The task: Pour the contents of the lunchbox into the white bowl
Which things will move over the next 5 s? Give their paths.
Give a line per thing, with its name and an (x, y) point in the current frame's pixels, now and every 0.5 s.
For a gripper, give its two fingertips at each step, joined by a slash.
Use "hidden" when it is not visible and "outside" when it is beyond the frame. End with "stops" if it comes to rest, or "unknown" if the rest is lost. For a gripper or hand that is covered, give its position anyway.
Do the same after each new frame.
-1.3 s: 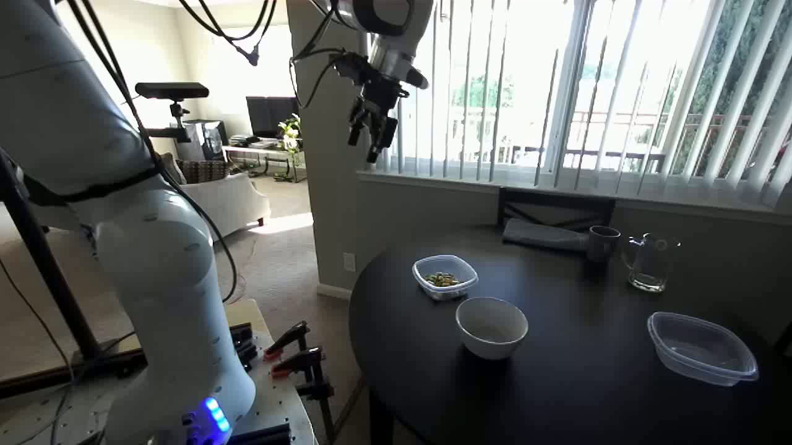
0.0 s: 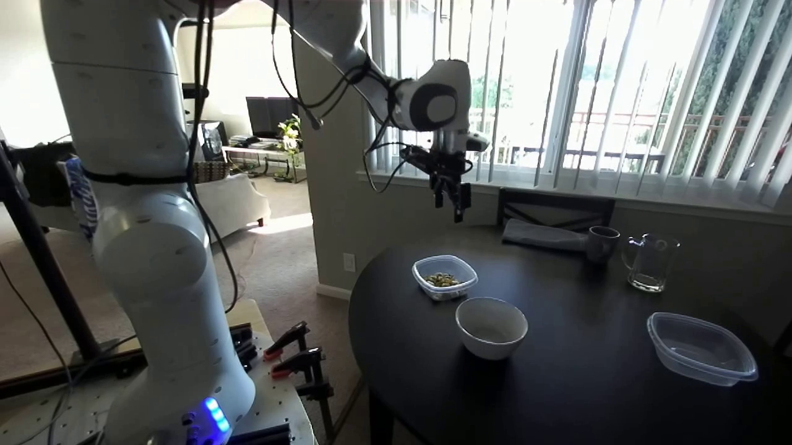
clear square plastic lunchbox: (444, 277) (444, 277) (444, 277) (444, 277) (445, 276) (449, 273) (452, 270) (456, 265) (461, 254) (466, 243) (481, 248)
small yellowish food pieces: (442, 281) (442, 281) (442, 281) (442, 281) (443, 280) (448, 278) (452, 276) (457, 271) (461, 261) (465, 250) (480, 261)
gripper: (457, 221)/(440, 208) (465, 271)/(453, 257) (468, 284)/(456, 271) (468, 293)/(456, 281) (462, 298)/(455, 291) (461, 292)/(458, 289) (461, 277)/(460, 276) (461, 258)/(460, 257) (465, 234)/(464, 233) (470, 240)/(469, 239) (492, 238)/(491, 237)

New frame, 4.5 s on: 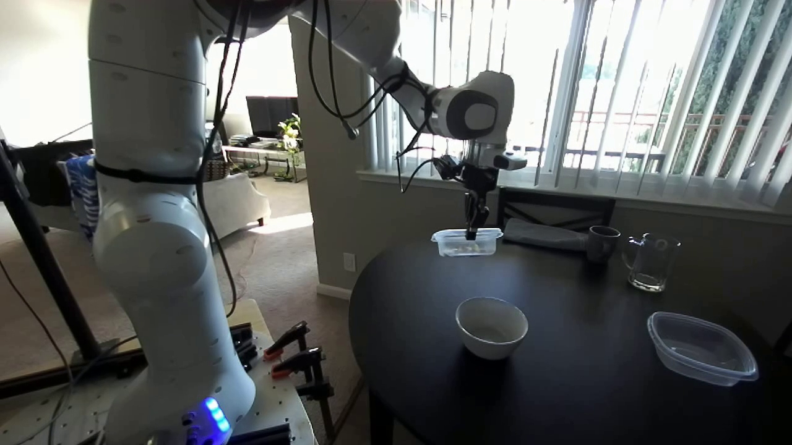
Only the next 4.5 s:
clear square plastic lunchbox: (467, 242) (482, 248) (496, 254) (500, 256) (504, 258) (507, 268) (507, 283) (503, 268) (506, 242) (510, 248)
small yellowish food pieces: (465, 250) (481, 262) (494, 274) (498, 278) (502, 283) (506, 296) (505, 313) (501, 299) (498, 290) (492, 317)
gripper: (471, 240)/(470, 239) (493, 238)/(492, 237) (492, 242)/(492, 242) (478, 243)/(478, 243) (489, 241)/(490, 242) (506, 243)/(506, 245) (503, 262)/(503, 264) (499, 239)/(500, 241) (499, 206)/(500, 209) (506, 213)/(506, 216)

